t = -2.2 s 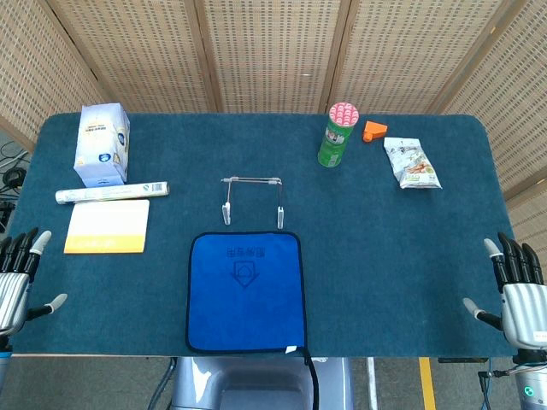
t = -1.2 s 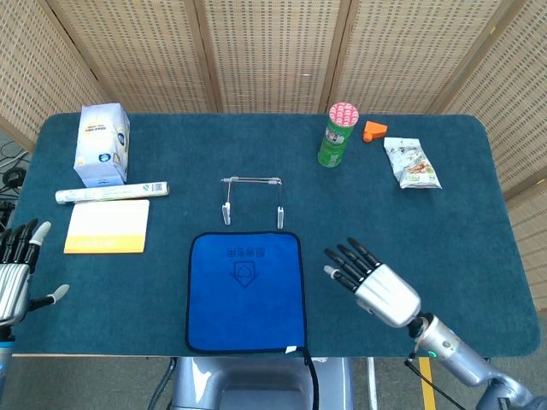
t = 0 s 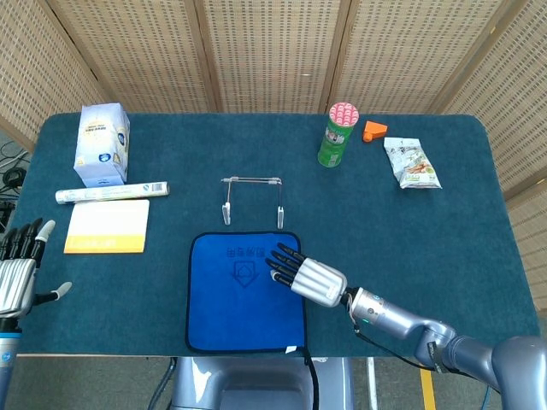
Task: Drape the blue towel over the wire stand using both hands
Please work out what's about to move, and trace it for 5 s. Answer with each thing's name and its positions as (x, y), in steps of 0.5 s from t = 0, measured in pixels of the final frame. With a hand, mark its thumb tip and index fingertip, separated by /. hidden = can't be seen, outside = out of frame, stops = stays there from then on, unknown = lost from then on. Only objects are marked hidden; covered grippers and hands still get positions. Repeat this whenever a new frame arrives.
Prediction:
left robot hand: (70, 284)/(53, 221) (70, 284)/(53, 221) (70, 284)/(53, 221) (70, 284)/(52, 221) (69, 284)/(52, 221) (70, 284)/(53, 221) (72, 284)/(55, 222) (86, 283)/(79, 222) (123, 279)/(141, 233) (162, 286)/(194, 255) (188, 298)/(223, 276)
right robot hand: (292, 288)/(272, 273) (289, 291)/(269, 278) (289, 290)/(269, 277) (289, 290)/(270, 278) (278, 290)/(260, 280) (270, 287)/(253, 277) (269, 287)/(256, 280) (269, 287)/(261, 281) (270, 286)/(263, 279) stops

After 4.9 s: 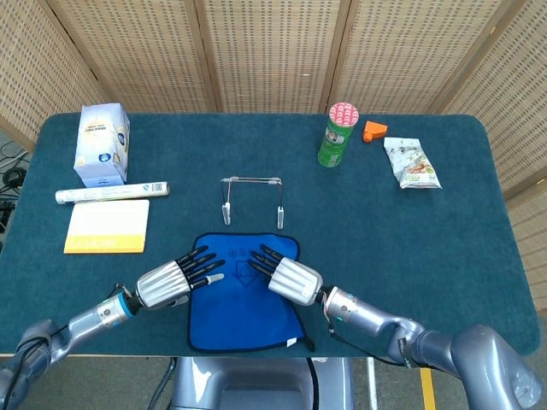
blue towel: (244, 292) (244, 292) (244, 292) (245, 292) (245, 292) (247, 291) (248, 290) (244, 281) (241, 268) (241, 250) (242, 232)
left robot hand: (188, 298)/(223, 276) (187, 297)/(222, 275) (192, 296)/(227, 275) (196, 296)/(227, 278) (197, 296)/(227, 278) (203, 294)/(227, 281) (203, 290)/(219, 283) (198, 279)/(213, 269) (195, 264)/(210, 251) (204, 246)/(218, 231) (208, 231)/(221, 214)
right robot hand: (272, 285)/(265, 278) (270, 285)/(264, 278) (270, 284)/(264, 278) (270, 284)/(264, 278) (270, 284)/(264, 278) (273, 283)/(266, 276) (275, 281)/(268, 275) (277, 275)/(267, 267) (275, 266)/(261, 254) (269, 251)/(254, 237) (270, 234)/(257, 218)

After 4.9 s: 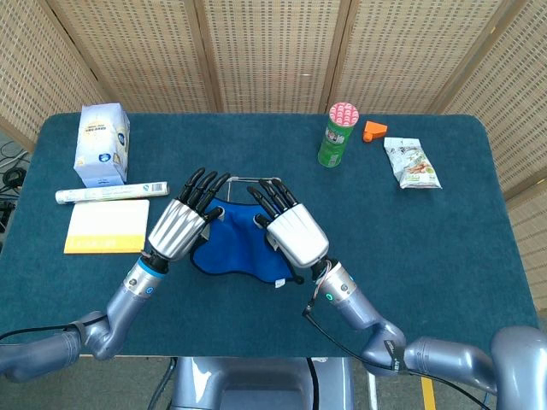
blue towel: (241, 235) (244, 219) (242, 199) (244, 186) (244, 183) (242, 191) (243, 196) (245, 199) stops
left robot hand: (208, 234)/(221, 218) (208, 216)/(221, 199) (207, 194)/(220, 176) (206, 178)/(219, 160) (200, 173)/(212, 158) (196, 179)/(208, 164) (196, 184)/(208, 170) (197, 187)/(209, 175) (200, 190)/(212, 176) (200, 190)/(213, 170) (198, 190)/(208, 147)
right robot hand: (269, 238)/(256, 223) (272, 216)/(261, 199) (272, 195)/(261, 177) (276, 178)/(268, 160) (281, 173)/(274, 155) (282, 181)/(275, 165) (285, 186)/(278, 171) (290, 186)/(284, 174) (293, 187)/(288, 175) (294, 188)/(288, 172) (296, 188)/(286, 155)

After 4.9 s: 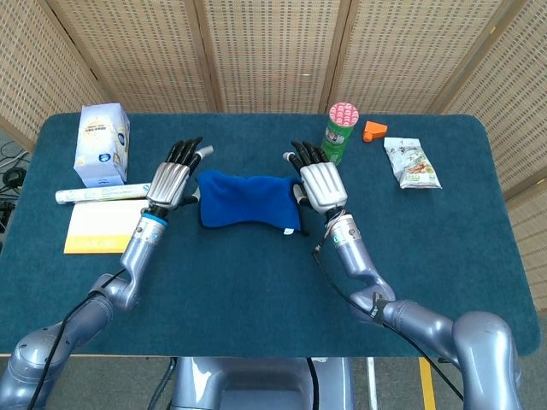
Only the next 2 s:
left robot hand: (199, 190)/(211, 149) (192, 190)/(197, 139) (173, 190)/(173, 138) (134, 210)/(123, 152) (98, 252)/(75, 191)
right robot hand: (296, 187)/(285, 155) (299, 191)/(290, 155) (320, 200)/(312, 155) (360, 225)/(355, 174) (387, 263)/(385, 209)

